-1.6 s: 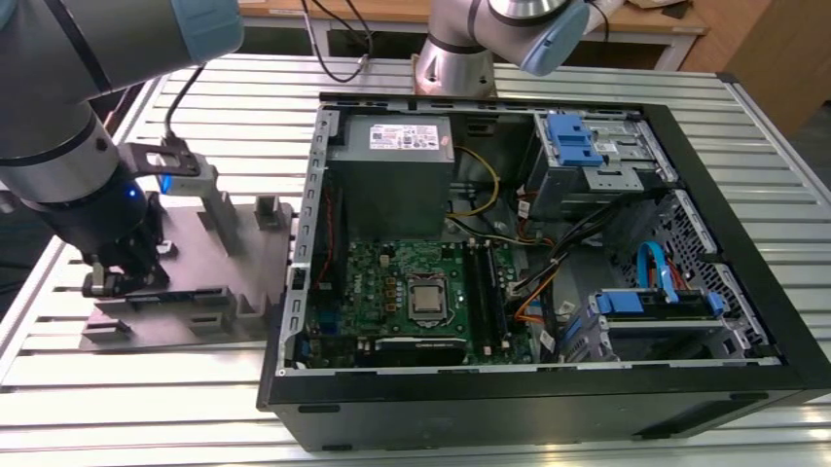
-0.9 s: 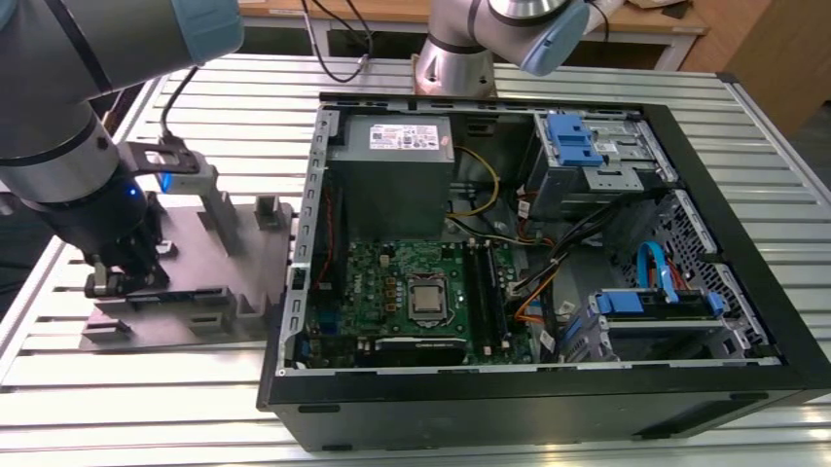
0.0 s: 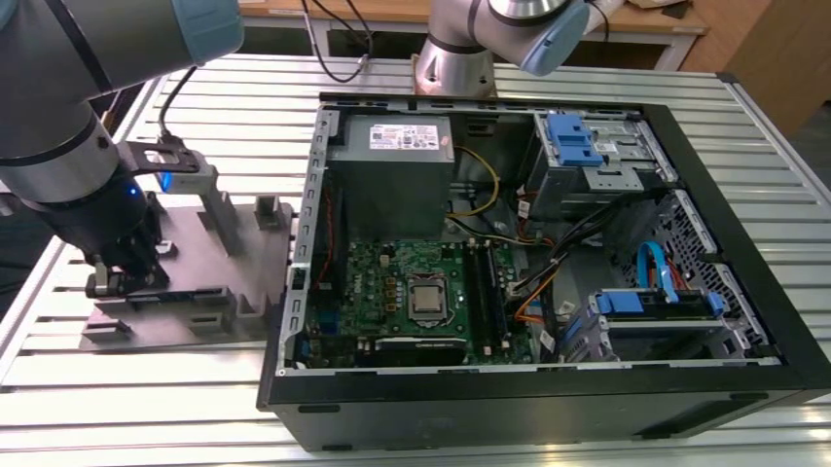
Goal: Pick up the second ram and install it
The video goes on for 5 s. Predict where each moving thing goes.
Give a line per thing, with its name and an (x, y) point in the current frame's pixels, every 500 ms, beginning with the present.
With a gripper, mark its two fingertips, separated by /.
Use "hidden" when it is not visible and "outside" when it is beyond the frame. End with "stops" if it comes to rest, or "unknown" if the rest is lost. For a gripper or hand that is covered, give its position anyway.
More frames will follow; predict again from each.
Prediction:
gripper: (156, 284)/(156, 284) (157, 279)/(155, 289) (158, 277)/(154, 293) (160, 284)/(155, 300) (163, 288)/(158, 304) (164, 289)/(159, 305) (163, 292)/(160, 302) stops

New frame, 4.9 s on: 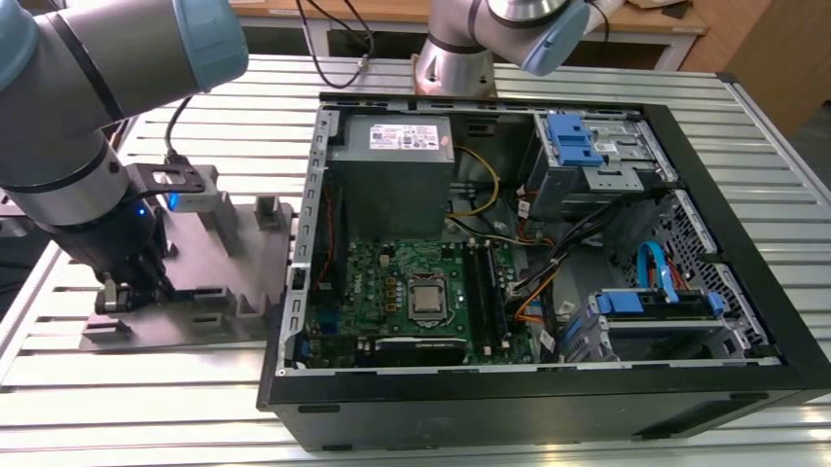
RAM stick: (161, 298) (159, 296) (157, 293) (154, 290) (151, 287) (148, 284) (146, 281) (143, 278) (140, 275) (137, 271) (133, 268)
gripper: (162, 295)/(161, 298) (160, 293)/(159, 296) (158, 290)/(157, 293) (155, 287)/(154, 290) (152, 284)/(152, 287) (150, 281)/(149, 284) (148, 278)/(147, 281) (145, 275)/(144, 278) (143, 272)/(142, 276) (140, 269)/(139, 272) (137, 265)/(136, 268)

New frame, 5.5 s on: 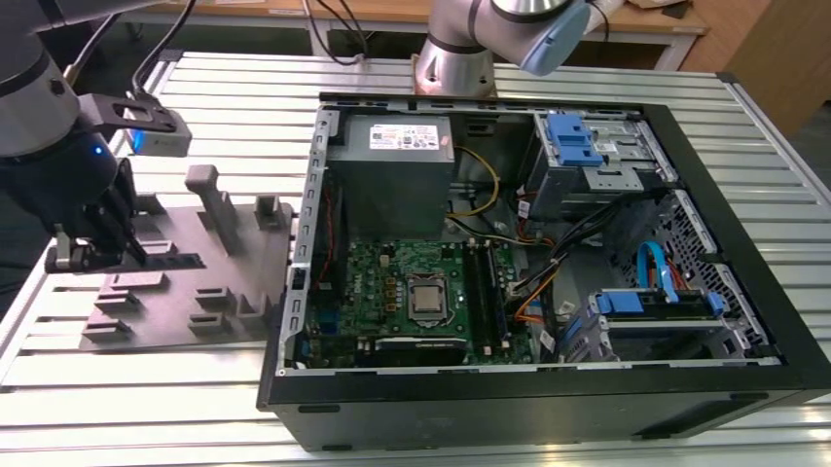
RAM stick: (130, 265) (127, 260) (124, 255) (121, 251) (117, 247) (114, 243) (110, 238) (107, 233) (102, 228) (98, 222) (94, 217)
gripper: (133, 261)/(132, 264) (130, 257)/(129, 260) (126, 252)/(125, 255) (123, 248)/(122, 251) (119, 243)/(118, 246) (115, 239)/(114, 242) (112, 234)/(110, 237) (108, 230)/(106, 233) (103, 224)/(102, 228) (99, 218)/(97, 222) (94, 213)/(92, 216)

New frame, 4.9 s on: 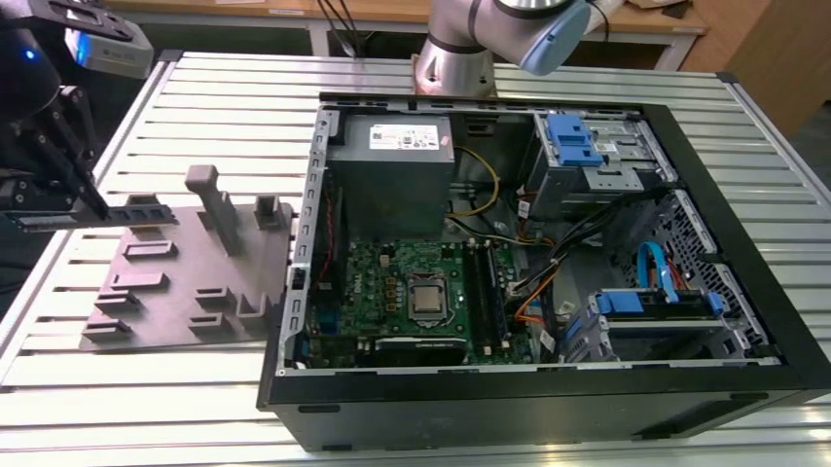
RAM stick: (95, 218) (90, 213) (85, 207) (80, 202) (73, 194) (66, 185) (59, 177) (63, 175) (70, 175) (94, 176) (122, 176)
gripper: (95, 214)/(93, 217) (91, 208)/(89, 212) (86, 203)/(84, 206) (80, 195)/(78, 199) (73, 187)/(71, 191) (67, 179)/(65, 183) (61, 171)/(59, 174) (61, 170)/(59, 174) (71, 170)/(70, 174) (100, 171)/(99, 175) (128, 172)/(127, 175)

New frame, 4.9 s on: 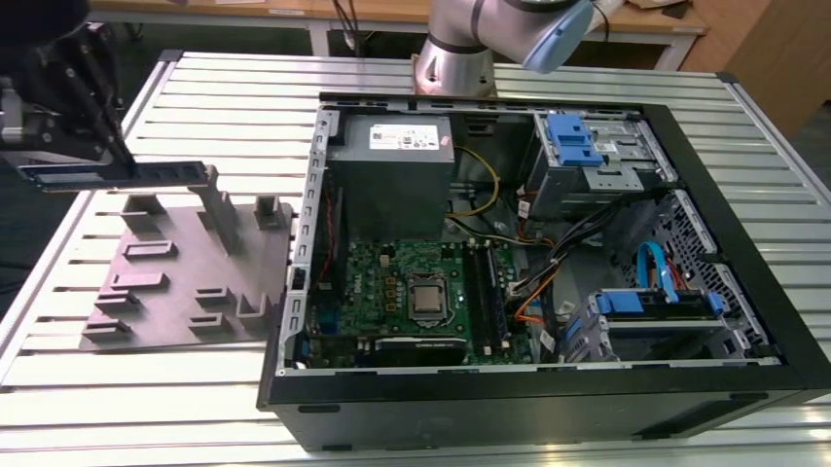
RAM stick: (117, 176) (141, 176) (164, 177) (183, 177) (203, 177) (222, 177) (241, 178) (257, 179) (276, 179) (295, 179) (312, 180)
gripper: (123, 172)/(122, 175) (148, 172)/(147, 176) (169, 173)/(167, 176) (190, 173)/(189, 177) (211, 174)/(210, 177) (230, 174)/(229, 178) (247, 175)/(247, 178) (264, 176)/(264, 179) (282, 176)/(282, 180) (299, 177)/(299, 180) (316, 177)/(316, 181)

